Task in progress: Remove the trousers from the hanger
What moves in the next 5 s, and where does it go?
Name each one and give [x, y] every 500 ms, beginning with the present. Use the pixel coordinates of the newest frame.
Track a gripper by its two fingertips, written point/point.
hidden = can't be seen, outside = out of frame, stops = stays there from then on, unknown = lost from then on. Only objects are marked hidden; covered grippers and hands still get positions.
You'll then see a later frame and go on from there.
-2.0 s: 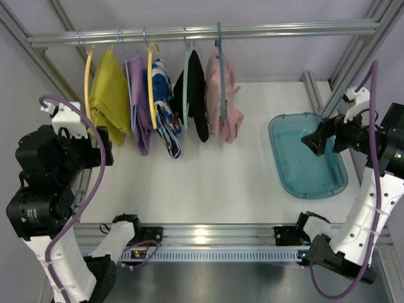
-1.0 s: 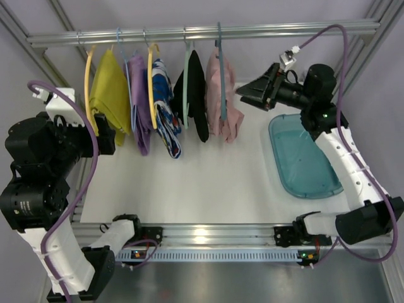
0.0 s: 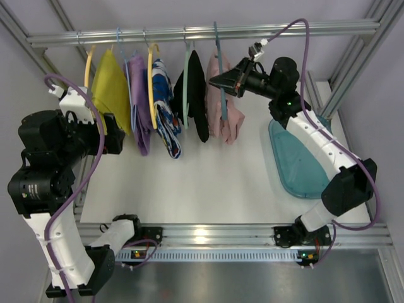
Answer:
pink trousers: [223, 102] [225, 102] [227, 110] [229, 115] [230, 118] [233, 120] [234, 114] [235, 113] [230, 125] [230, 130] [231, 130]
teal plastic hanger: [221, 74] [222, 71] [233, 89] [235, 97] [236, 101] [237, 103] [238, 101] [239, 100] [238, 107] [240, 110] [240, 110]
robot's left gripper: [93, 130]/[123, 133] [103, 119]/[131, 123] [124, 95]/[147, 98] [164, 80]/[177, 80] [227, 104]/[236, 108] [243, 100]/[250, 100] [254, 105]/[254, 104] stops
robot's right gripper: [209, 80]/[209, 81] [210, 78]/[210, 78] [225, 108]/[224, 108] [226, 115]/[226, 115] [227, 120]/[227, 120] [229, 124]/[229, 124] [231, 128]/[231, 127] [262, 121]/[270, 112] [259, 153]/[272, 133] [237, 162]/[248, 139] [242, 170]/[252, 146]

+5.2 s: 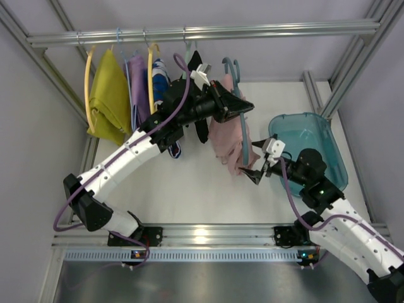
pink trousers: [231, 130] [230, 128] [230, 127] [230, 126] [230, 124] [237, 125] [257, 124] [292, 122] [320, 127] [310, 135] [316, 139]
teal plastic hanger: [240, 110] [240, 109] [239, 109] [237, 108] [237, 107] [235, 111] [231, 121] [227, 130] [226, 130] [227, 123] [227, 120]
robot's left gripper: [253, 106]/[253, 105] [253, 106]/[253, 105] [251, 105]/[252, 104] [250, 105]/[251, 104] [250, 105]/[251, 104] [249, 108]/[250, 107] [243, 127]/[244, 126] [238, 142]/[238, 141] [236, 144]/[237, 144] [237, 140]/[238, 140] [238, 138]/[238, 139]
robot's right gripper: [239, 167]/[250, 144] [234, 152]/[251, 134] [243, 140]/[246, 137] [241, 149]/[246, 141] [238, 144]/[243, 138] [244, 132]/[244, 132] [278, 121]/[278, 121] [321, 98]/[321, 98] [356, 92]/[356, 92] [335, 103]/[335, 103] [347, 116]/[347, 116]

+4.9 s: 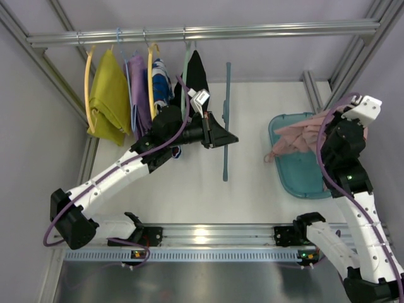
pink trousers: [318, 138] [307, 145] [307, 147] stops
teal plastic hanger: [227, 121] [227, 118] [230, 121] [234, 124] [249, 123] [263, 126] [269, 123] [282, 110] [300, 90] [317, 73] [329, 68]
robot's left gripper: [238, 138]/[238, 139] [238, 136]/[239, 137] [240, 138]/[241, 138] [246, 136]/[246, 136] [266, 131]/[266, 131] [277, 132]/[278, 132] [274, 134]/[283, 132] [249, 128]/[264, 136] [228, 122]/[241, 141] [215, 121]/[228, 140] [213, 121]/[227, 139]
robot's right gripper: [348, 115]/[348, 115] [330, 129]/[330, 129] [312, 135]/[331, 149] [303, 118]/[326, 122] [279, 143]/[289, 141] [260, 160]/[265, 157] [263, 156]/[263, 156] [267, 144]/[267, 144] [290, 111]/[291, 111] [305, 92]/[305, 92] [319, 85]/[319, 85]

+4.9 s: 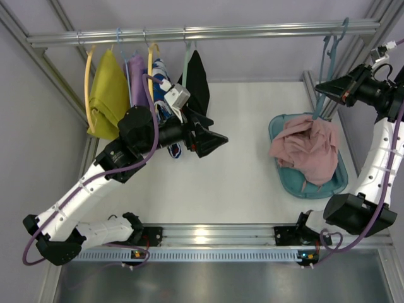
teal plastic hanger: [328, 68] [333, 66] [335, 63] [340, 63] [340, 64] [336, 62] [324, 61] [324, 62] [326, 60] [321, 58] [321, 61]
robot's right gripper: [317, 87]/[317, 87] [322, 83]/[322, 83] [325, 78]/[325, 78] [326, 75]/[326, 76] [325, 78]/[325, 78] [323, 77]/[323, 77] [310, 77]/[310, 77] [310, 76]/[310, 76] [310, 73]/[310, 73] [305, 74]/[305, 74] [304, 78]/[303, 78]

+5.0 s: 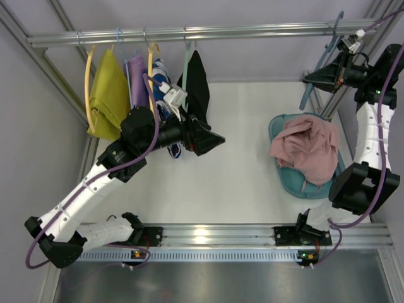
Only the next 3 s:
robot's left gripper: [211, 127]/[224, 139] [211, 127]/[224, 139] [211, 127]/[224, 139] [208, 126]/[222, 139] [207, 126]/[220, 138] [190, 104]/[209, 116] [149, 106]/[173, 116]
robot's right gripper: [303, 78]/[303, 78] [304, 72]/[301, 80] [309, 71]/[304, 87] [314, 78]/[312, 88] [324, 83]/[325, 97] [333, 84]/[344, 91] [281, 122]/[297, 110]

